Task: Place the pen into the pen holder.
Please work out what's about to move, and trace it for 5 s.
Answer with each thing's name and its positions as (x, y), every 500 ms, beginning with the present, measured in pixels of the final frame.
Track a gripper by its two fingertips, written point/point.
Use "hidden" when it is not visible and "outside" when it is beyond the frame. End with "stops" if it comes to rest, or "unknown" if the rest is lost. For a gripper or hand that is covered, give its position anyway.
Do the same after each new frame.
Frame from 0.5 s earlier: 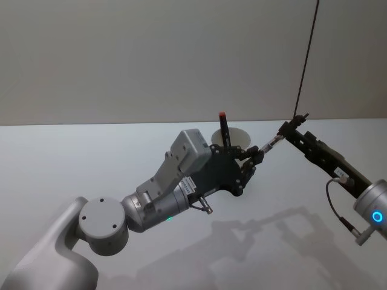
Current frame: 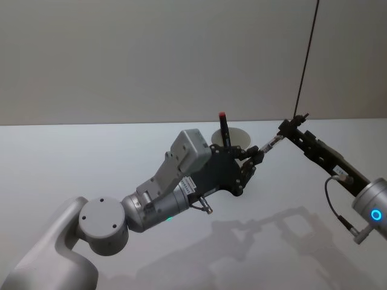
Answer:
black pen with a label: (276, 140) (278, 138) (279, 137) (280, 136) (281, 132) (281, 128) (271, 120) (262, 113) (253, 109) (246, 112) (238, 114)
left gripper: (257, 149)/(262, 154) (257, 148)/(262, 155) (257, 148)/(263, 155) (256, 146)/(265, 157) (251, 140)/(270, 163) (247, 134)/(275, 170) stops
right gripper: (284, 123)/(299, 119) (290, 120)/(300, 118) (296, 117)/(301, 117) (301, 113)/(302, 116) (301, 108)/(303, 110) (302, 103)/(304, 105) (289, 94)/(291, 97) (276, 86)/(278, 88) (265, 81)/(267, 84) (256, 84)/(258, 87) (248, 86)/(250, 89)

